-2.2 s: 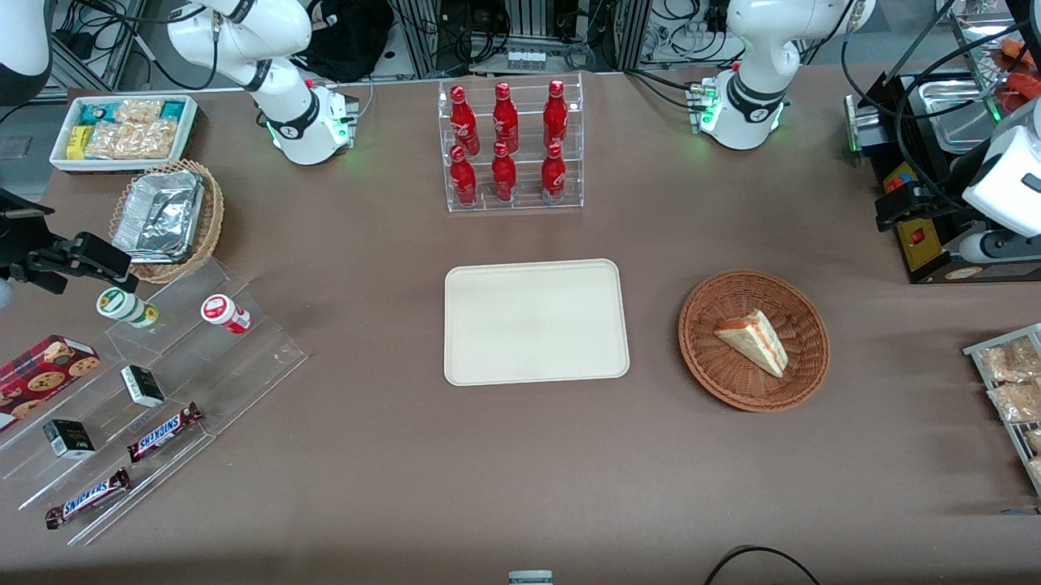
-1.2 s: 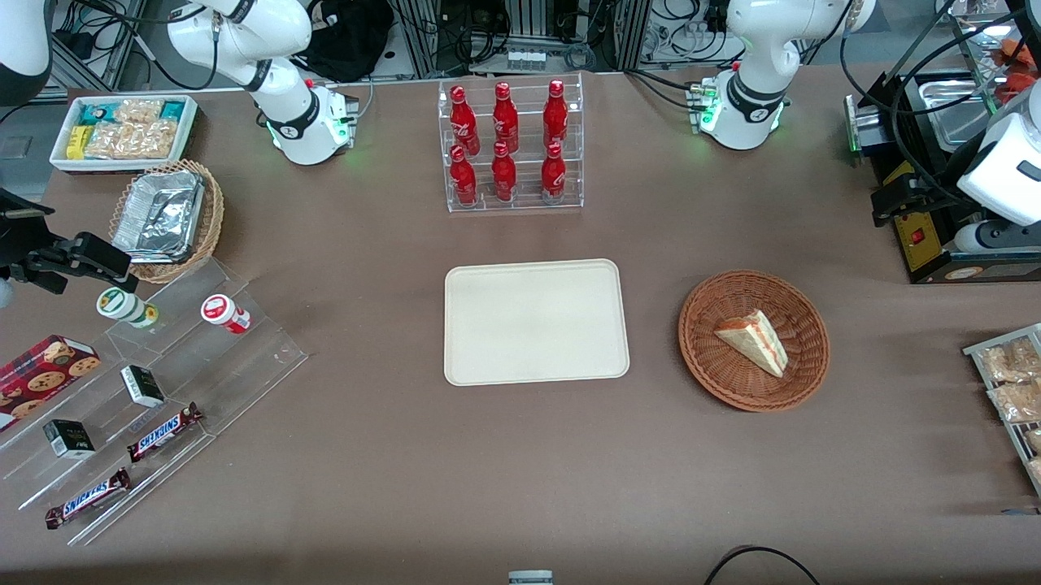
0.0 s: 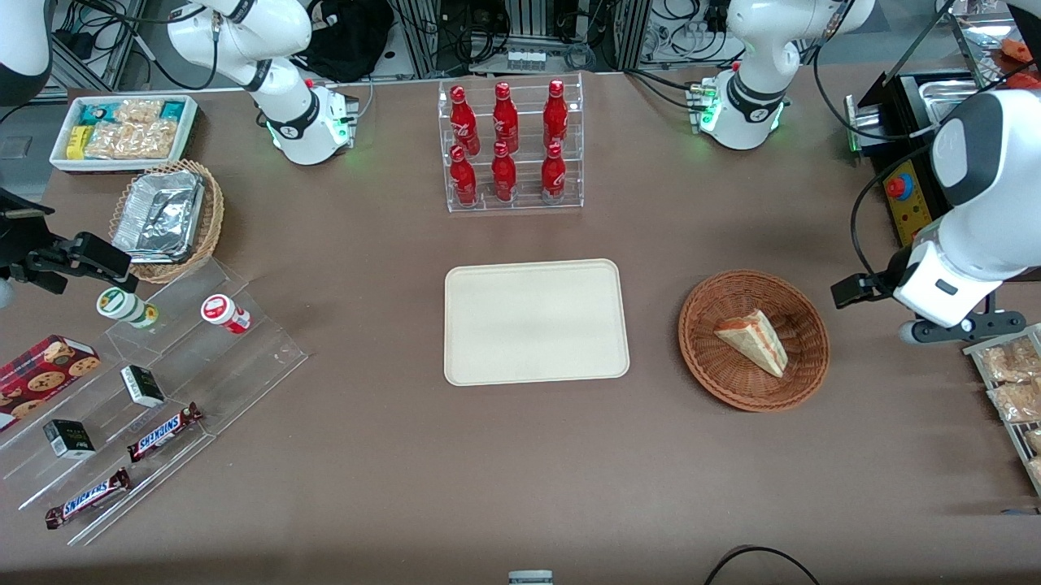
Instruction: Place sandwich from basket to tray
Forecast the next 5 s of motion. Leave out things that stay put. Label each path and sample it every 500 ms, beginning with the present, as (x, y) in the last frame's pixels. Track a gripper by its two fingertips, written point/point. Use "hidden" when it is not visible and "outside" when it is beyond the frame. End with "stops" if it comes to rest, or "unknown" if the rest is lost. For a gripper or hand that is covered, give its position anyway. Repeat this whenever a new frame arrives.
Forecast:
triangular sandwich: (753, 341) (753, 341) (753, 341) (753, 341) (753, 341) (753, 341) (755, 342) (736, 337) (659, 329) (577, 327) (545, 329)
gripper: (840, 303)/(898, 295) (823, 334)/(877, 323) (763, 355)/(806, 337) (755, 349)/(785, 319) (751, 340)/(778, 308) (739, 344)/(764, 314) (737, 341)/(749, 327) (737, 323)/(745, 316) (633, 290)/(641, 288) (564, 294)/(572, 293) (536, 304)/(543, 303)

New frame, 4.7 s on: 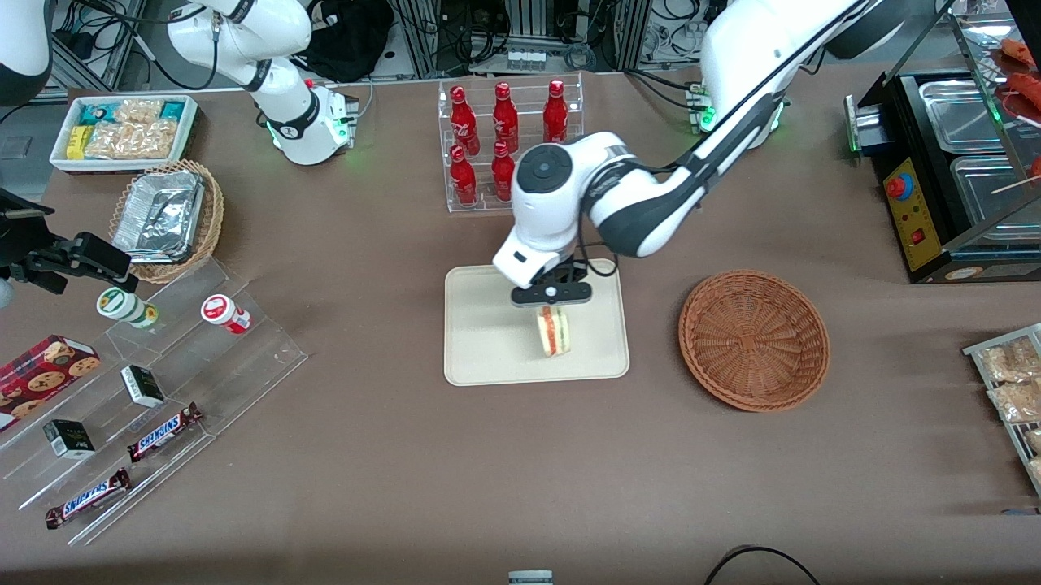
triangular sandwich: (553, 327) (541, 331) (530, 331) stops
gripper: (546, 294)/(554, 293) (534, 309)/(541, 309) (526, 305)/(533, 305) (522, 304)/(536, 304) (513, 305)/(549, 303) (516, 304)/(563, 290) (580, 299)/(628, 274) (694, 268)/(751, 241) (791, 236)/(858, 220) (876, 216)/(944, 214) (855, 217)/(925, 219)

